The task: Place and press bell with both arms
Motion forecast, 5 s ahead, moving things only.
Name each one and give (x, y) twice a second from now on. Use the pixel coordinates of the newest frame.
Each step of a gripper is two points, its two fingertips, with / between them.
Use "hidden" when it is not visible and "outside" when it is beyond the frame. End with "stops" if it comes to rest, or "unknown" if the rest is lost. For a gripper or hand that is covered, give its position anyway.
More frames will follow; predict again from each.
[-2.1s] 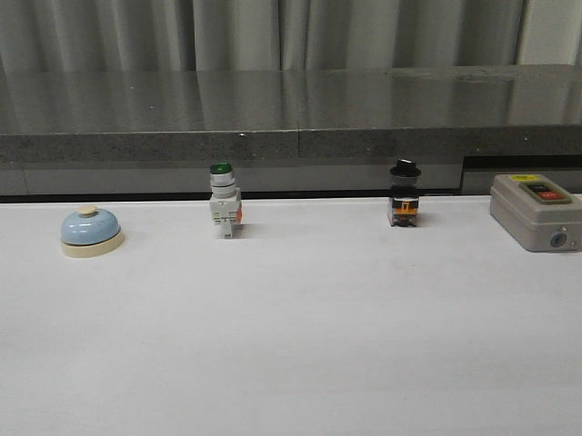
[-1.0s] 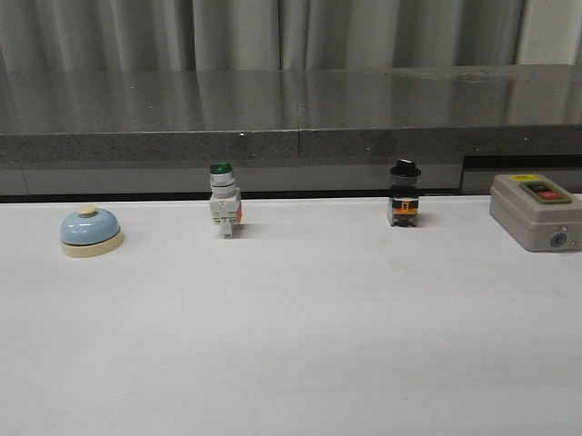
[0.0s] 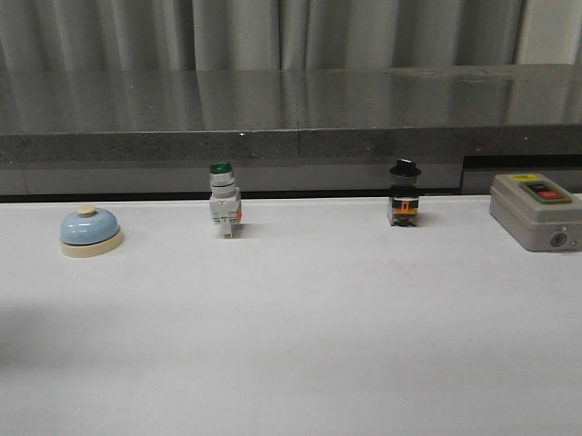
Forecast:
blue bell with cream base: (91, 232) (91, 232) (91, 232) (91, 232) (87, 232) (112, 160) (243, 177) (300, 264) (303, 275) stops
robot's left gripper: outside outside/(32, 130) (51, 170)/(108, 175) (62, 244)/(116, 252) (71, 243)/(109, 248) (85, 142)/(124, 148) (241, 182)/(279, 198) (285, 278)/(322, 301) (284, 280)/(336, 312) (272, 205)/(333, 230) (80, 96)/(145, 107)

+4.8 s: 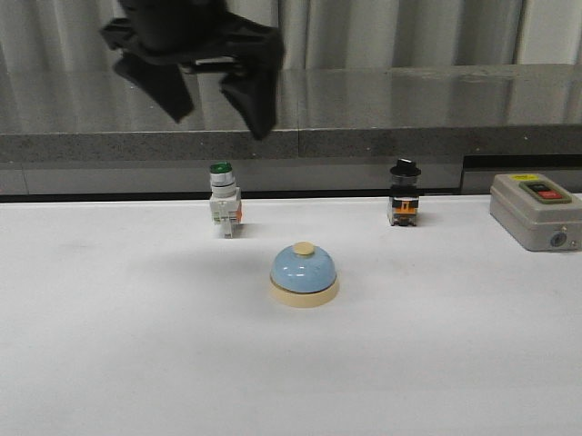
robot's left gripper: (189, 114)/(250, 129) outside outside stops

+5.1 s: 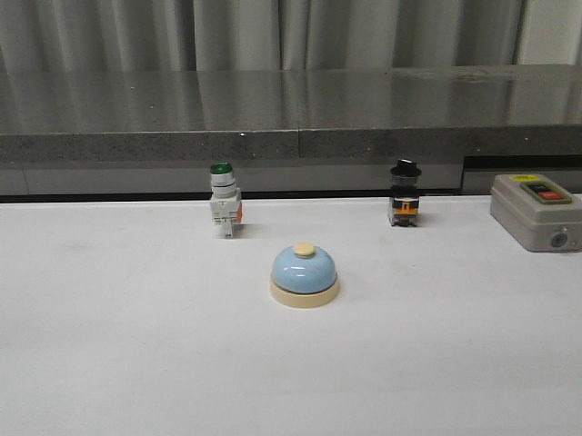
robot's right gripper: outside outside (489, 115)/(489, 115) (356, 160)/(356, 160) (346, 199)/(346, 199) (347, 191)/(347, 191) (492, 56)/(492, 56) outside stops

